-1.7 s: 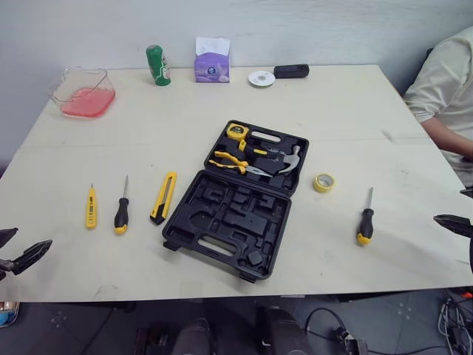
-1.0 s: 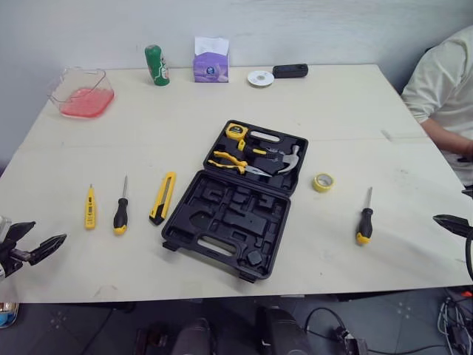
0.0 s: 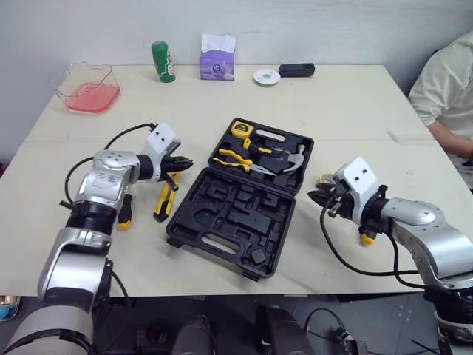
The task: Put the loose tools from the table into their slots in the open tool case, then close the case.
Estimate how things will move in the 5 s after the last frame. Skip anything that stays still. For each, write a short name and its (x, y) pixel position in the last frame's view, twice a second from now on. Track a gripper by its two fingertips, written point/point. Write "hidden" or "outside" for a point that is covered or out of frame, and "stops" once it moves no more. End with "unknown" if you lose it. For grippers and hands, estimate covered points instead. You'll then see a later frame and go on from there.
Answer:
black tool case: (244, 197) (248, 195) (253, 201) (257, 213) (257, 218) (258, 219) (257, 220) (256, 220) (258, 220) stops
black and yellow flathead screwdriver: (126, 204) (129, 203) (128, 204) (125, 205) (123, 207) (125, 207) (124, 208) (123, 208) (124, 206) (147, 187) (211, 195)
left gripper: (191, 160)/(194, 163) (203, 163)/(205, 167) (208, 176)/(208, 180) (206, 194)/(205, 200) (174, 199)/(175, 204) (67, 230)/(87, 234) (37, 235)/(69, 240) (81, 223)/(115, 224) (110, 218)/(131, 217) (141, 193)/(149, 199) (197, 192)/(202, 206)
right gripper: (307, 194)/(316, 186) (303, 194)/(308, 189) (302, 194)/(305, 190) (300, 195)/(303, 191) (324, 201)/(327, 197) (394, 212)/(411, 200) (406, 208)/(430, 188) (322, 211)/(330, 174) (255, 209)/(253, 163) (253, 206)/(255, 162) (293, 224)/(302, 187)

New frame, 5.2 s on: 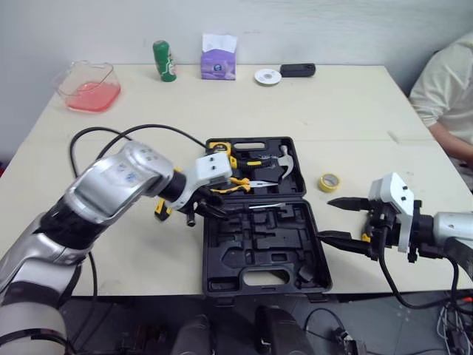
yellow voltage tester pen: (96, 203) (99, 200) (102, 198) (104, 198) (105, 197) (110, 200) (107, 201) (103, 202) (101, 203) stops
yellow utility knife: (168, 195) (171, 194) (174, 192) (176, 192) (177, 192) (180, 196) (178, 196) (175, 196) (172, 197) stops
left gripper: (224, 202)/(228, 217) (229, 203)/(232, 217) (236, 204)/(239, 217) (245, 206)/(249, 213) (251, 207)/(254, 211) (250, 214)/(252, 217) (251, 210)/(253, 214) (222, 204)/(230, 213) (186, 199)/(200, 215) (111, 212)/(132, 225) (18, 231)/(50, 234)
right gripper: (315, 235)/(327, 202) (320, 239)/(336, 208) (317, 238)/(333, 208) (314, 236)/(331, 204) (312, 234)/(328, 202) (311, 240)/(328, 208) (311, 241)/(327, 210) (338, 236)/(358, 209) (372, 230)/(397, 208) (421, 231)/(452, 214) (455, 229)/(472, 213)

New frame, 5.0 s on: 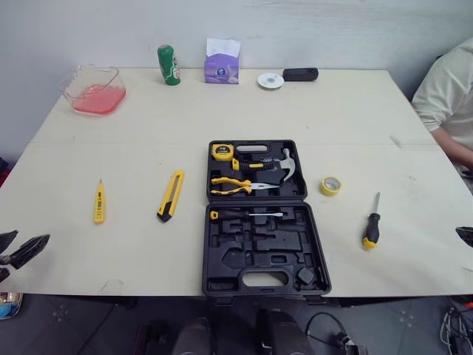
black and yellow Phillips screwdriver: (373, 223) (369, 220) (367, 219) (367, 213) (304, 214) (279, 223) (275, 226) (273, 226) (271, 225) stops
yellow voltage tester pen: (99, 203) (95, 205) (93, 205) (89, 207) (92, 205) (93, 204) (93, 204) (92, 204) (93, 206) (89, 208) (89, 208)
left gripper: (18, 231)/(50, 234) (154, 171)/(169, 197) (251, 163)/(249, 205) (264, 168)/(261, 210) (218, 195)/(219, 232) (203, 209)/(204, 247) (207, 208)/(209, 246) (214, 203)/(217, 242) (221, 198)/(224, 237) (187, 203)/(201, 231) (70, 224)/(95, 236)
right gripper: (455, 229)/(472, 213) (377, 227)/(410, 218) (358, 225)/(390, 228) (360, 227)/(379, 224) (316, 232)/(321, 217) (292, 235)/(294, 218) (278, 228)/(279, 212) (265, 219)/(265, 205) (262, 226)/(263, 220) (305, 206)/(310, 195) (382, 209)/(404, 196)

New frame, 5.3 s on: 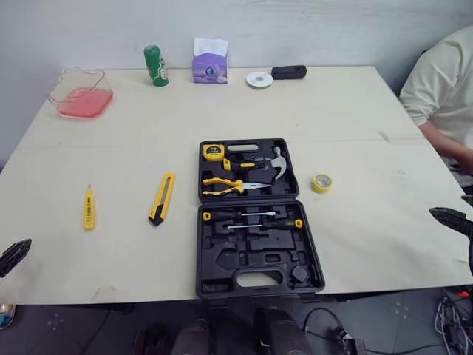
yellow voltage tester pen: (89, 209) (90, 208) (89, 208) (85, 210) (155, 206) (220, 221) (237, 236) (240, 236) (238, 231) stops
left gripper: (0, 237)/(32, 239) (43, 226)/(79, 222) (72, 214)/(106, 210) (77, 215)/(96, 213) (141, 210)/(149, 216) (207, 218)/(212, 231) (229, 228)/(233, 243) (232, 228)/(236, 243) (230, 224)/(234, 238) (226, 220)/(229, 234) (231, 223)/(233, 236)
right gripper: (429, 210)/(460, 197) (328, 193)/(338, 160) (252, 212)/(249, 166) (243, 213)/(238, 167) (265, 222)/(264, 181) (288, 241)/(293, 203) (295, 251)/(309, 215) stops

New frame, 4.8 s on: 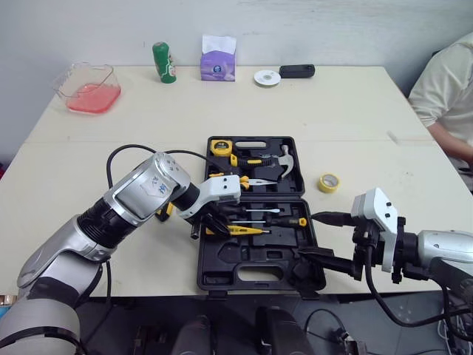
left gripper: (227, 222)/(230, 237) (236, 224)/(237, 234) (245, 227)/(244, 232) (240, 226)/(238, 232) (236, 223)/(234, 228) (239, 221)/(237, 226) (237, 229)/(234, 234) (210, 214)/(215, 225) (159, 195)/(178, 213) (125, 206)/(151, 218) (148, 209)/(176, 217)
right gripper: (297, 251)/(310, 216) (296, 253)/(308, 217) (294, 254)/(306, 217) (293, 251)/(305, 215) (292, 250)/(305, 214) (292, 249)/(305, 214) (291, 248)/(305, 213) (315, 240)/(330, 209) (357, 221)/(376, 196) (373, 206)/(395, 182) (295, 224)/(308, 185)

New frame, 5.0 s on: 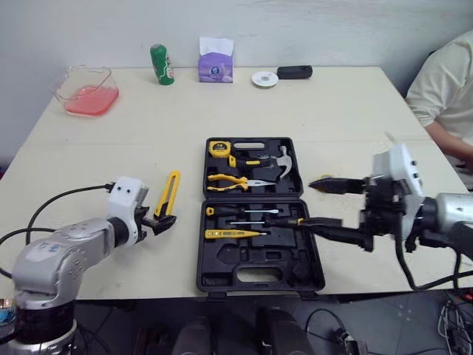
yellow utility knife: (167, 197) (171, 195) (184, 204) (248, 250) (252, 251) (257, 253) (260, 254) (260, 255) (258, 256) stops
left gripper: (148, 209)/(176, 217) (161, 201)/(182, 205) (173, 204)/(185, 213) (233, 237)/(237, 260) (243, 238)/(248, 260) (254, 239)/(259, 260) (254, 252)/(258, 263) (254, 259)/(255, 264) (249, 255)/(250, 260) (203, 233)/(209, 245) (128, 199)/(143, 221)
right gripper: (295, 224)/(308, 185) (264, 233)/(271, 192) (276, 238)/(283, 198) (314, 267)/(324, 231) (315, 273)/(324, 235) (316, 278)/(324, 240) (314, 281)/(322, 243) (312, 282)/(321, 245) (311, 280)/(322, 244) (352, 264)/(370, 235) (421, 238)/(449, 221)

